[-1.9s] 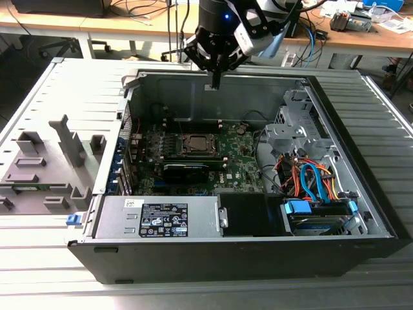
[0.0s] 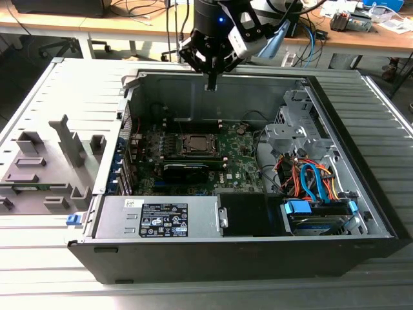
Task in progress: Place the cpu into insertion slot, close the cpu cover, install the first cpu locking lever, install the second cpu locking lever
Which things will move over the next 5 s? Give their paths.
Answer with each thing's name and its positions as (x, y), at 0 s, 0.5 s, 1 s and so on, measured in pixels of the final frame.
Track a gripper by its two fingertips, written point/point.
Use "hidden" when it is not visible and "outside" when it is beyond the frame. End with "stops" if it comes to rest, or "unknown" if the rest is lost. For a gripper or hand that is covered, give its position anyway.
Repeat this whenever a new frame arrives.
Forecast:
gripper: (211, 87)/(211, 87) (209, 88)/(209, 88) (207, 91)/(207, 91) (207, 91)/(207, 91) (207, 91)/(207, 91) (206, 91)/(206, 91) (205, 91)/(205, 91) stops

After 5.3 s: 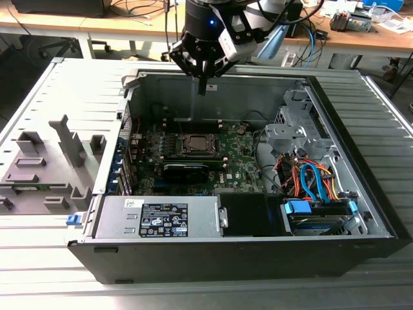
gripper: (202, 92)/(202, 92) (200, 92)/(199, 92) (198, 93)/(198, 93) (197, 94)/(196, 94) (195, 94)/(195, 94) (194, 95)/(194, 95) (193, 95)/(192, 95) stops

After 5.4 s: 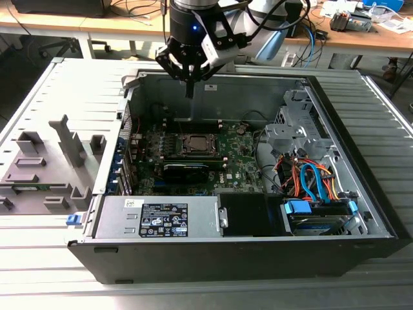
gripper: (190, 95)/(189, 95) (189, 95)/(189, 95) (188, 95)/(188, 95) (187, 96)/(187, 96) (187, 96)/(187, 96) (185, 98)/(185, 98) (185, 99)/(185, 99) (185, 100)/(184, 100) stops

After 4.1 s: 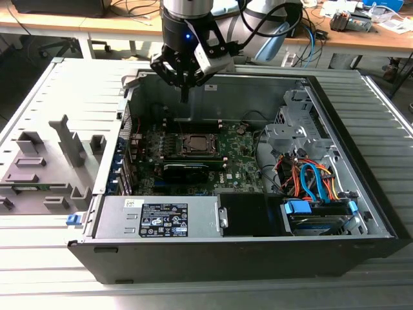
gripper: (185, 100)/(184, 100) (185, 101)/(184, 101) (184, 103)/(184, 103) (184, 103)/(184, 103) (184, 103)/(184, 103) (183, 105)/(183, 105) (183, 105)/(183, 105) (182, 111)/(182, 111) stops

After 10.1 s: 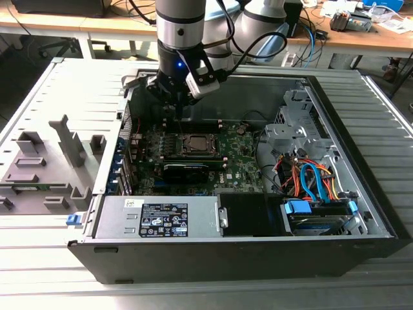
gripper: (179, 117)/(179, 117) (178, 117)/(178, 117) (177, 117)/(177, 117) (177, 117)/(177, 117) (177, 117)/(176, 117) (176, 117)/(176, 117) (176, 118)/(176, 118) (176, 119)/(175, 119) (175, 119)/(175, 119) (174, 120)/(174, 120) (175, 125)/(174, 125)

